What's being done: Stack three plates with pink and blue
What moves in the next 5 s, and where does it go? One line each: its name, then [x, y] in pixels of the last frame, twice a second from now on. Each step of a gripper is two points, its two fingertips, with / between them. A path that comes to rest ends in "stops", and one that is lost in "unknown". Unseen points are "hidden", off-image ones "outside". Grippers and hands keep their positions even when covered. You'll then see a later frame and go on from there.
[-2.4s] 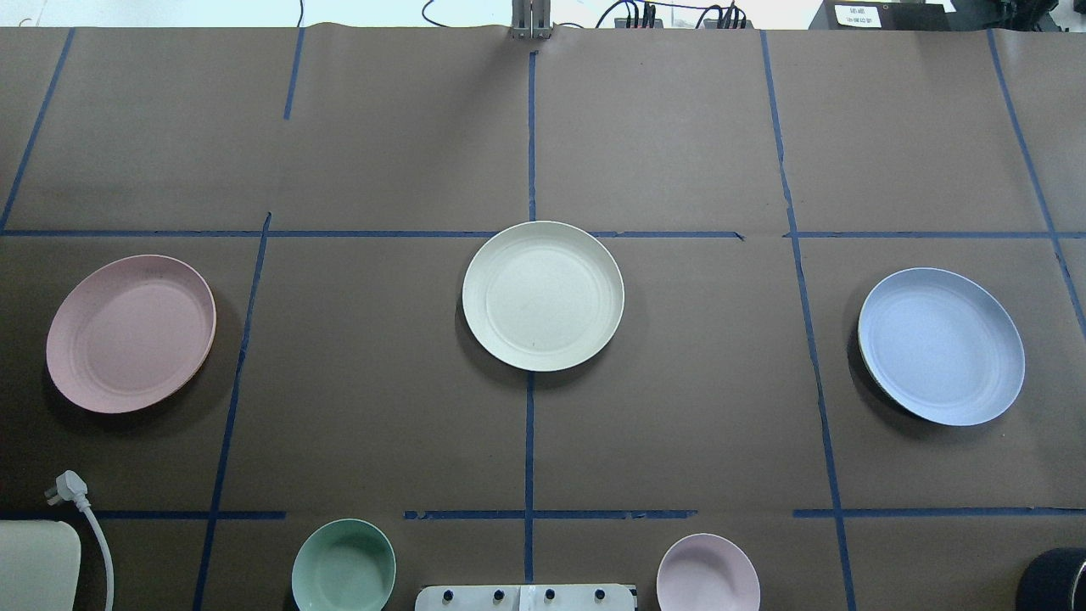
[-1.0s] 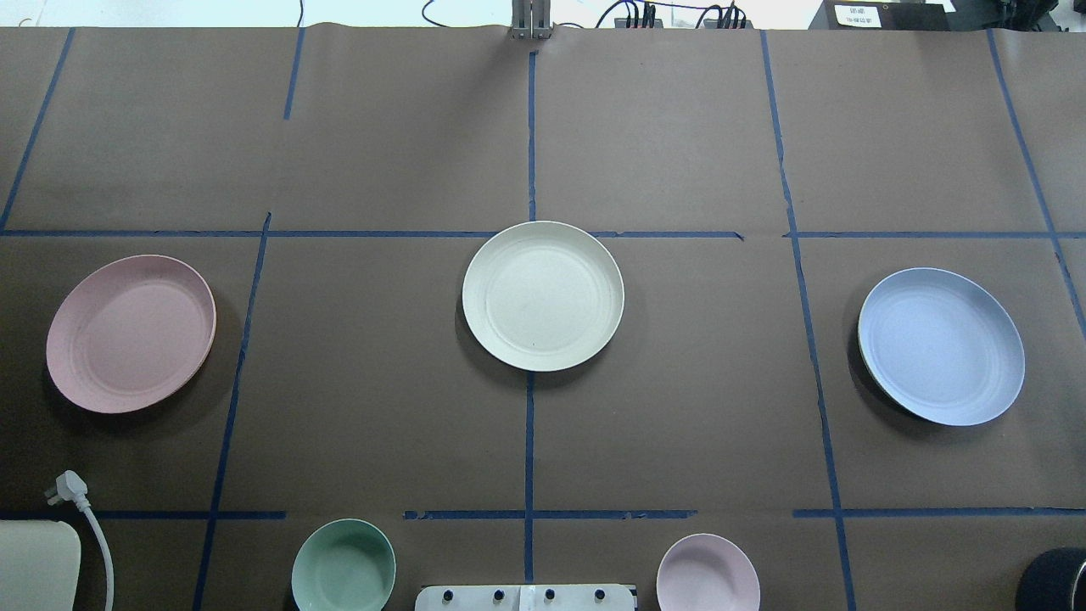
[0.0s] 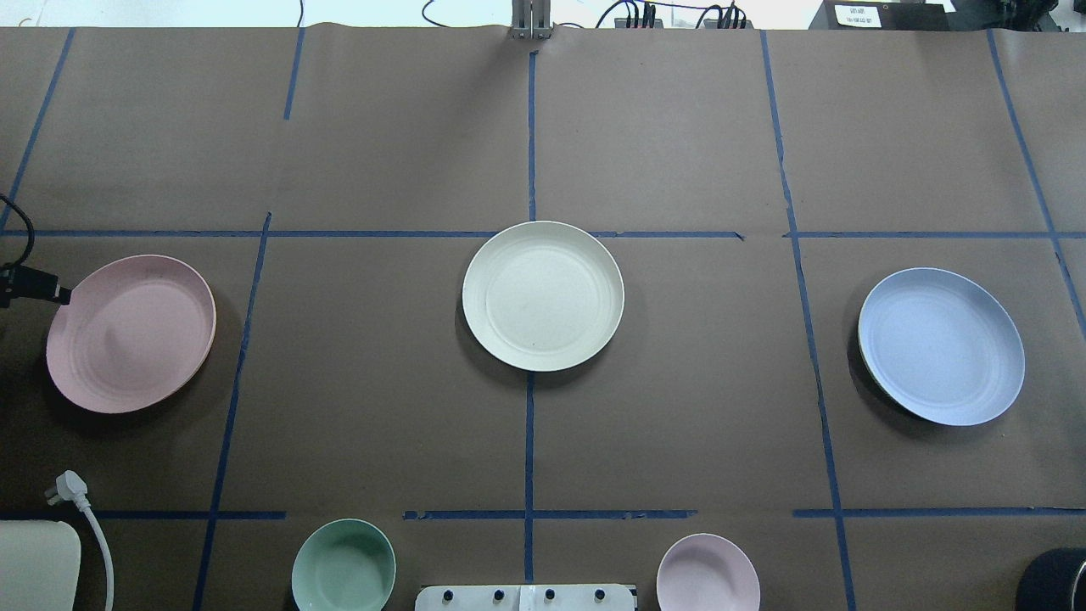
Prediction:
pink plate: [131, 333] [137, 331] [178, 317] [310, 249] [424, 242] [475, 264] [526, 286] [545, 294] stops
robot's left gripper: [31, 307]/[85, 305] [68, 330]/[93, 329] [109, 322]/[111, 321] [249, 269]/[252, 268] [409, 279]/[412, 277] [477, 315]/[480, 313] [386, 302]/[429, 293] [133, 242]/[195, 255] outside outside outside
robot's right gripper: outside outside outside outside outside outside outside outside outside [1034, 277]/outside [971, 319]/[1023, 324]

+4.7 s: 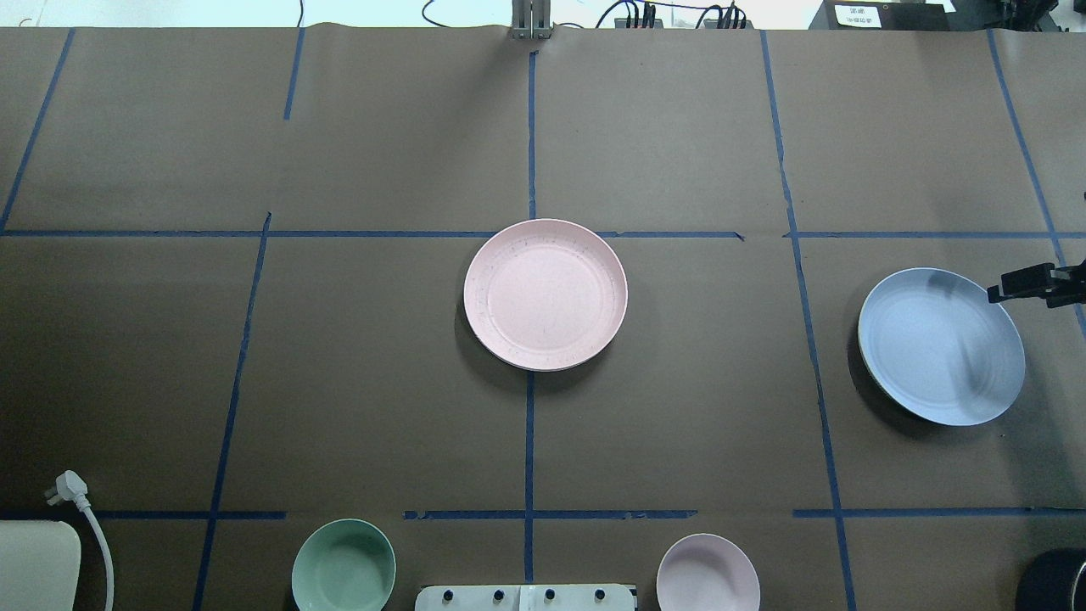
blue plate: [942, 346] [941, 346] [934, 347] [870, 323] [750, 274] [623, 271] [550, 289] stops
robot's right gripper: [993, 295]/[1047, 299] [974, 334]/[1022, 338] [997, 348]/[1003, 348] [968, 339]/[971, 340] [815, 271]/[818, 272] [657, 293]/[660, 294] [624, 309]/[627, 310] [617, 281]/[660, 301] [766, 208]/[831, 217] [1056, 203]/outside outside

